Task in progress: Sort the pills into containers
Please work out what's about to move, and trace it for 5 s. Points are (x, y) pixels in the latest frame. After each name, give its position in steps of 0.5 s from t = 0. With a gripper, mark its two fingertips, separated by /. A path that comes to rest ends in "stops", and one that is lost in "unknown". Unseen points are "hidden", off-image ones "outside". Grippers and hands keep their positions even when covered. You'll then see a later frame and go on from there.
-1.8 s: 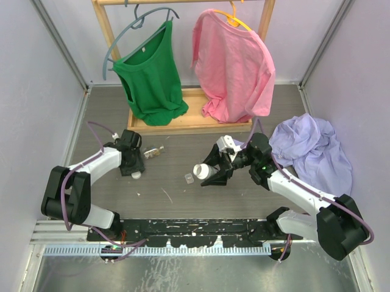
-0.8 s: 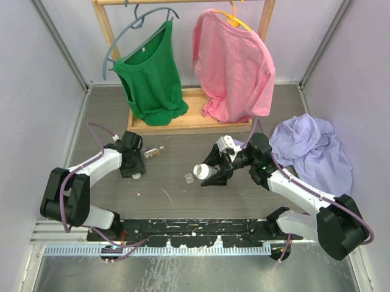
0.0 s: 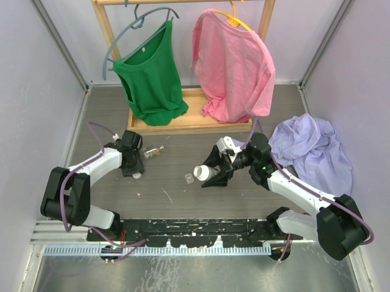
white bottle cap: (136, 175) (167, 173) (180, 167) (189, 163) (191, 164) (193, 167) (194, 168) (195, 169) (196, 169) (197, 170) (197, 172)
white pill bottle: (207, 173) (207, 169) (207, 166) (206, 164) (205, 165) (205, 166) (206, 167) (206, 168) (206, 169) (207, 170) (208, 172)
robot's left gripper: (133, 175)/(141, 172) (166, 174)/(171, 171) (183, 164)/(184, 163) (189, 163)/(191, 162) (191, 165)/(193, 164) (192, 167)/(194, 165) (193, 168)/(195, 167) (192, 169)/(196, 168) (194, 169)/(197, 166) (194, 172)/(198, 169) (196, 173)/(199, 172)
robot's right gripper: (201, 184)/(196, 171) (202, 181)/(197, 167) (203, 172)/(202, 158) (202, 174)/(201, 161) (201, 176)/(200, 162) (202, 177)/(200, 164) (201, 178)/(199, 165) (201, 179)/(199, 165) (201, 179)/(200, 166) (201, 182)/(200, 169) (203, 185)/(201, 173)

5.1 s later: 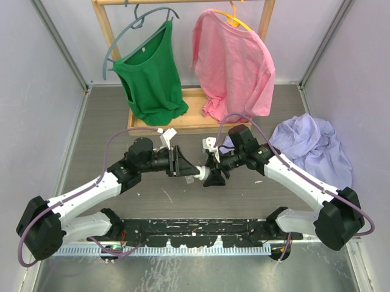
robot's left gripper: (196, 172)/(199, 172) (195, 170)/(197, 174) (192, 167)/(198, 175) (175, 166)/(184, 176) (174, 159)/(181, 153) (186, 167)/(195, 161) (189, 166)/(197, 162) (192, 167)/(197, 164) (194, 168)/(199, 170) (189, 164)/(197, 179) (179, 160)/(191, 171)

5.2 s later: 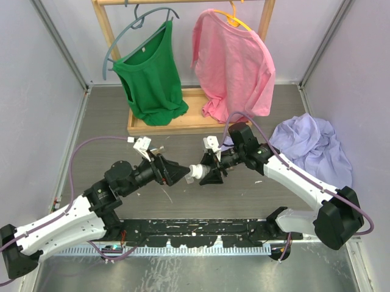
robot's left gripper: (179, 164)/(189, 168) (184, 168)/(194, 167) (188, 168)/(196, 167) (192, 168)/(197, 167) (194, 168)/(199, 167) (199, 170)/(203, 173) (198, 167)/(201, 171) (194, 165)/(200, 172) (184, 163)/(194, 171) (179, 161)/(189, 160) (186, 160)/(196, 157)

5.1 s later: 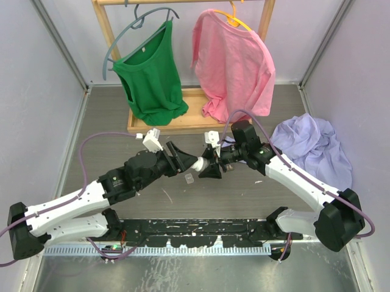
white bottle cap: (196, 164) (196, 164) (197, 164) (197, 166) (197, 171) (195, 173) (194, 172) stops
white pill bottle: (205, 164) (205, 164) (205, 164) (206, 167) (207, 171) (205, 173) (205, 172) (205, 172) stops
robot's left gripper: (187, 161)/(196, 157) (189, 161)/(197, 158) (191, 162)/(198, 160) (193, 163)/(199, 163) (196, 168)/(200, 173) (189, 168)/(197, 183) (176, 164)/(188, 172) (181, 157)/(192, 153) (187, 163)/(197, 159) (189, 165)/(199, 161) (190, 167)/(200, 163)
robot's right gripper: (199, 175)/(198, 163) (199, 175)/(198, 163) (199, 175)/(198, 163) (199, 177)/(198, 164) (201, 184)/(199, 172) (200, 185)/(197, 172) (200, 184)/(197, 171) (200, 183)/(197, 170) stops

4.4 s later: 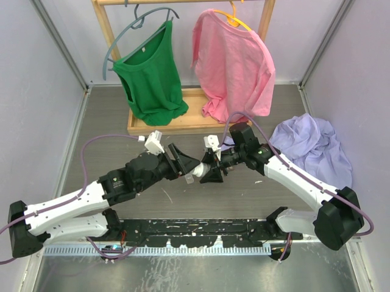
robot's left gripper: (189, 165)/(199, 161) (189, 167)/(200, 163) (192, 167)/(198, 165) (194, 167)/(199, 169) (198, 170)/(200, 177) (192, 163)/(200, 184) (181, 158)/(191, 170) (184, 165)/(196, 161) (185, 168)/(196, 164) (189, 170)/(198, 166) (193, 171)/(198, 168)

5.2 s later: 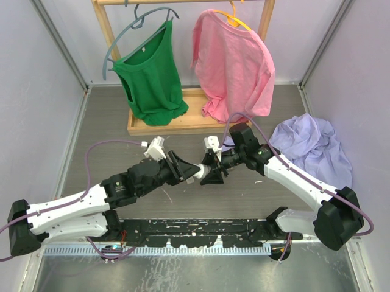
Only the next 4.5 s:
robot's left gripper: (193, 171)/(199, 168) (196, 170)/(201, 175) (194, 168)/(201, 189) (180, 162)/(190, 176) (185, 164)/(199, 164) (184, 168)/(199, 167) (190, 171)/(200, 170) (194, 171)/(201, 173) (197, 171)/(199, 181) (193, 161)/(196, 186)

